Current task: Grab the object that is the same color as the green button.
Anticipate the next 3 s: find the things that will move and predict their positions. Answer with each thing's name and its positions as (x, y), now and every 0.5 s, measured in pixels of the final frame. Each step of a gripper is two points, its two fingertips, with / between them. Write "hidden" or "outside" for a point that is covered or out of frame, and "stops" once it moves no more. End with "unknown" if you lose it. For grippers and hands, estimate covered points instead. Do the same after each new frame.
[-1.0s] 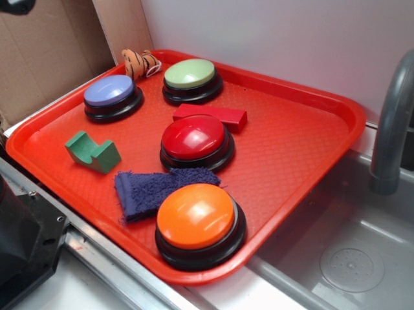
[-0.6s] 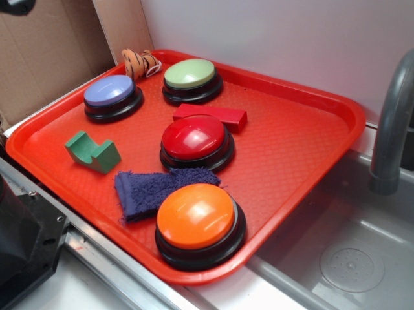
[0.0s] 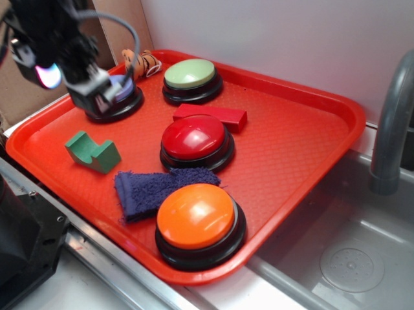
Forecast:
green arch block: (93, 152) (93, 152) (93, 152) (94, 156) (92, 155) (86, 95) (74, 20)
robot's right gripper: (59, 89)/(100, 109) (85, 130)/(126, 150) (93, 151)/(133, 170) (110, 159)/(133, 169) (108, 158)/(127, 166) (104, 105)/(123, 107) (92, 17)/(113, 10)

